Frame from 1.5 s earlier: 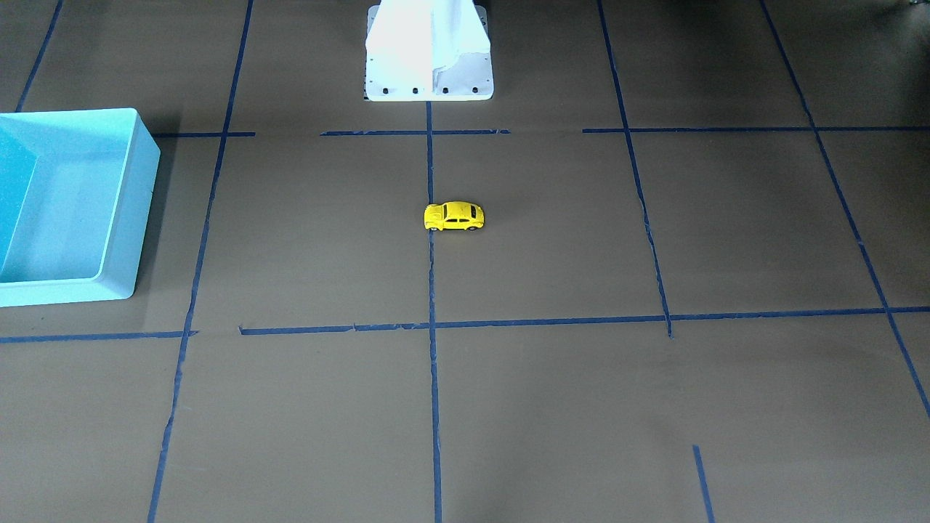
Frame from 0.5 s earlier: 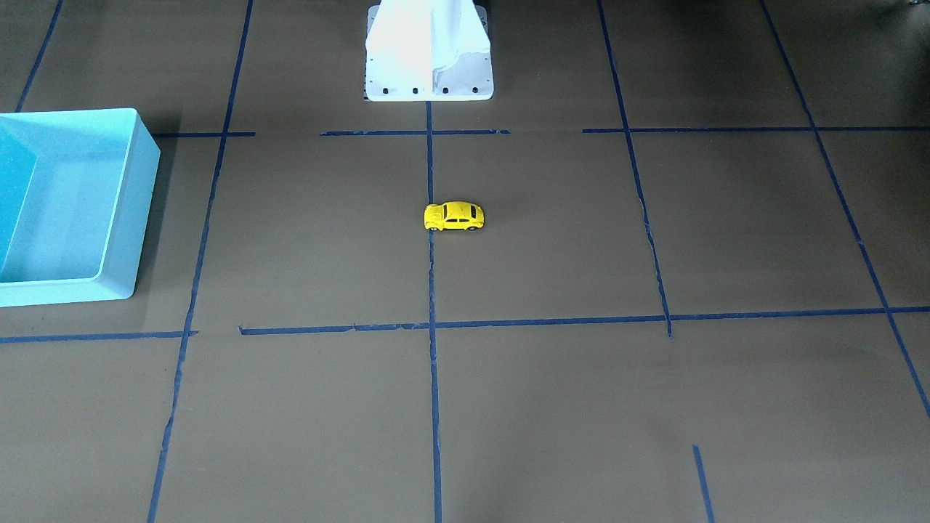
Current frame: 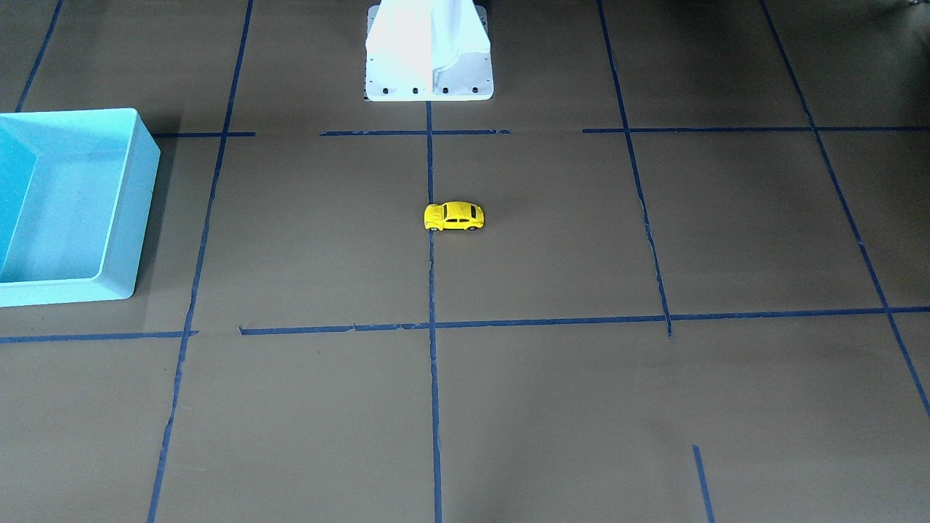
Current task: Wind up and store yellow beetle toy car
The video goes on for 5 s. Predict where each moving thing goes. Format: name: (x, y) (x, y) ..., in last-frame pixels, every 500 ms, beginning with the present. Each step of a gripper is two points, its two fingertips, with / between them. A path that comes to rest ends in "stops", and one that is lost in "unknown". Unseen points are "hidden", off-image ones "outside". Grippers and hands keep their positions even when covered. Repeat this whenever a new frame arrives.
robot's left gripper: outside outside/(914, 160) (893, 179)/(828, 157) (755, 203)/(702, 169) (619, 189)/(594, 147) (545, 206)/(539, 163) (497, 213)/(494, 170) (470, 229)/(467, 186) (461, 231)/(459, 189) (456, 237)/(455, 196) (450, 237)/(450, 199)

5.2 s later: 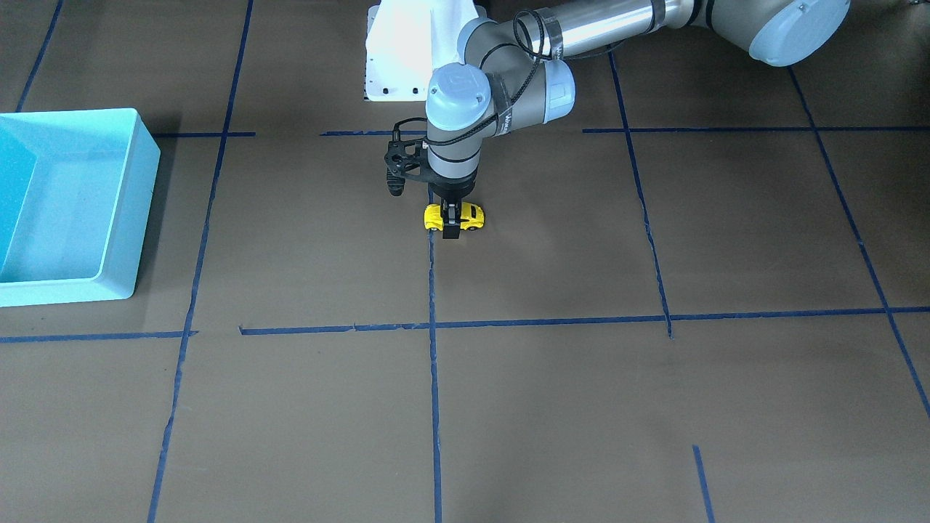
yellow beetle toy car: (453, 216) (454, 215) (455, 215) (456, 214) (456, 220) (456, 227) (494, 231) (549, 234) (421, 222) (294, 209) (215, 198)
robot's left gripper: (449, 235)/(449, 200) (448, 227)/(448, 204) (448, 220)/(448, 200) (449, 223)/(449, 203) (442, 229)/(443, 209) (449, 236)/(450, 217) (479, 242)/(479, 223) (544, 245)/(543, 222) (605, 253)/(598, 211) (633, 257)/(618, 212) (704, 253)/(672, 209)

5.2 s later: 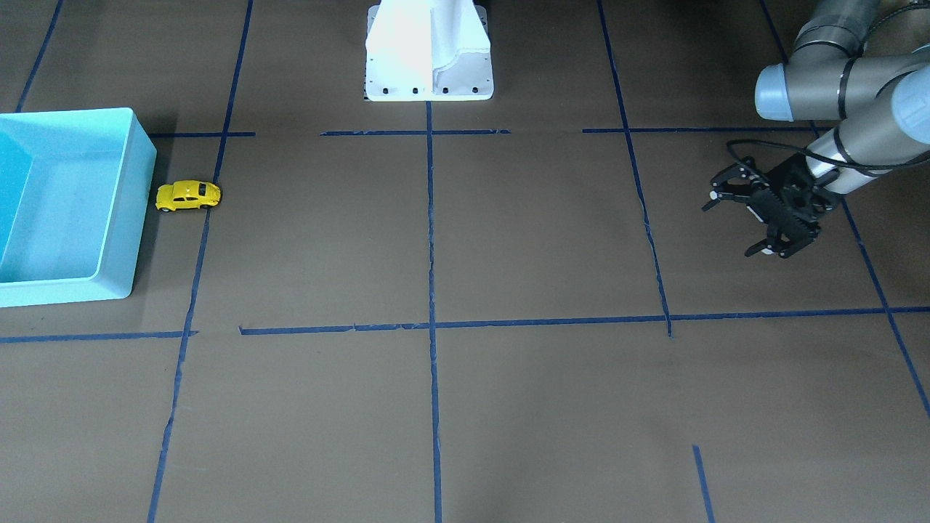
robot's left gripper: (744, 250)/(705, 209) (872, 228)/(818, 203) outside/(906, 193) outside outside outside stops
robot's right gripper: outside outside outside outside outside (57, 160)/outside (176, 143)/(146, 184) (198, 143)/(187, 182) (195, 161)/(189, 199) (196, 168)/(191, 206) (197, 170)/(192, 208)

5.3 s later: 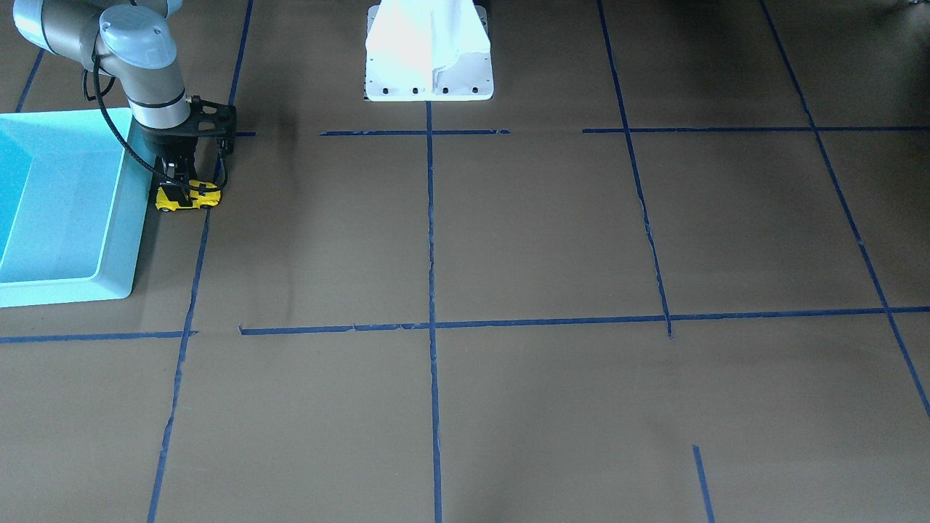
yellow beetle toy car: (189, 195) (177, 195) (153, 194) (108, 193) (63, 192) (55, 198) (65, 208) (72, 215) stops
robot's right gripper: (197, 181)/(193, 206) (190, 190)/(187, 208) (169, 175)/(162, 195) (121, 165)/(108, 185) (56, 181)/(45, 203) (40, 204)/(29, 226) (69, 206)/(60, 227) (77, 206)/(70, 226) (84, 205)/(77, 227) (90, 187)/(74, 231) (33, 163)/outside

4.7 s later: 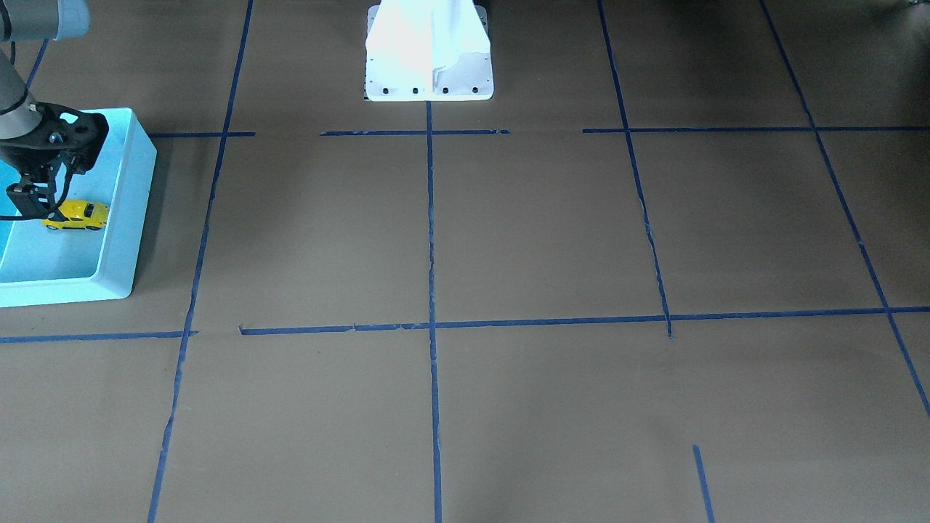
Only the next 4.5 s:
robot's right gripper: (84, 179)/(66, 223) outside outside outside outside outside outside outside stops

